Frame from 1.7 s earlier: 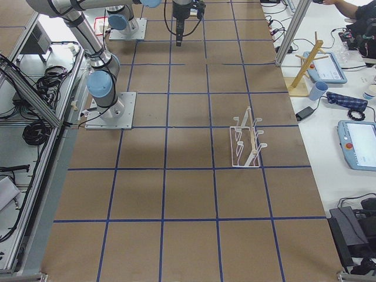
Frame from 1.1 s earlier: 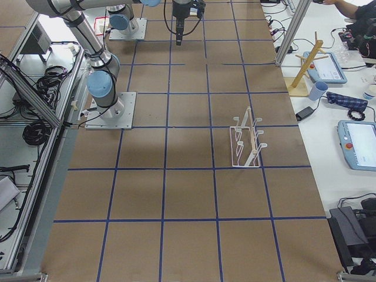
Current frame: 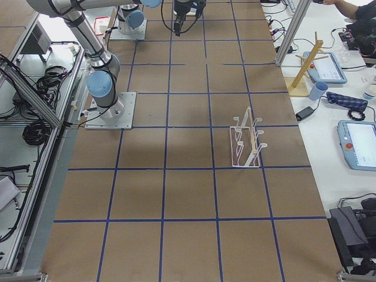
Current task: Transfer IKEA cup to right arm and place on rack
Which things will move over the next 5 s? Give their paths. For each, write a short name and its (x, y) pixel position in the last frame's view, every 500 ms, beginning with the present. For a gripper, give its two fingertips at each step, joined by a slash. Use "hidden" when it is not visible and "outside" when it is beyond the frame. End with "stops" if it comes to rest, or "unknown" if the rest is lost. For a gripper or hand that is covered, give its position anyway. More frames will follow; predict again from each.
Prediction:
robot's right gripper: (183, 22)/(178, 36) (187, 14)/(178, 28) (194, 4)/(182, 17) (198, 1)/(185, 13) (200, 4)/(186, 15) (202, 1)/(187, 10) (201, 0)/(186, 9) outside/(186, 8) (201, 2)/(186, 10) outside/(189, 6) outside

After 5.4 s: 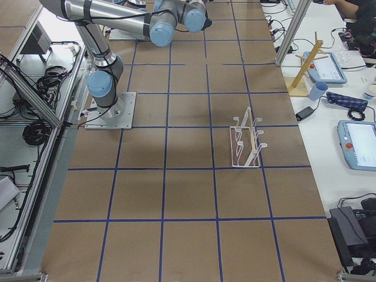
robot's right gripper: outside outside/(193, 2) outside/(189, 1) outside/(191, 0) outside outside outside outside outside outside outside

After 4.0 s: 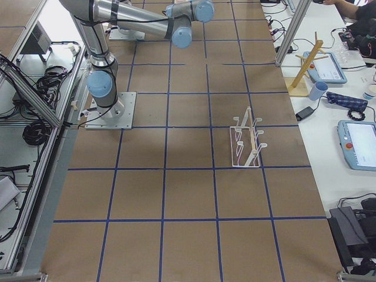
light blue cup: hidden hidden hidden hidden hidden (189, 33) (196, 51) (204, 69) (213, 84) (222, 95) (232, 106)
robot's right gripper: outside outside outside outside outside/(195, 8) (195, 30)/(187, 39) (197, 48)/(190, 56) (209, 64)/(202, 74) (219, 80)/(214, 90) (233, 97)/(228, 107) (237, 101)/(233, 111)

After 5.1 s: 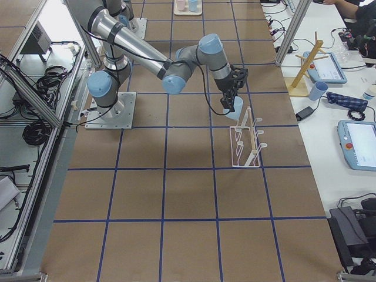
light blue cup: (234, 108) (236, 111) (239, 114) (239, 117) (238, 119) (238, 121) (236, 123) stops
robot's right gripper: (238, 102)/(234, 112) (242, 105)/(238, 115) (242, 108)/(238, 118) (242, 112)/(238, 122) (243, 116)/(238, 126) (243, 115)/(238, 126) (244, 112)/(238, 126) (239, 103)/(232, 117) (215, 80)/(208, 93) (199, 54)/(195, 67) (190, 42)/(190, 54)

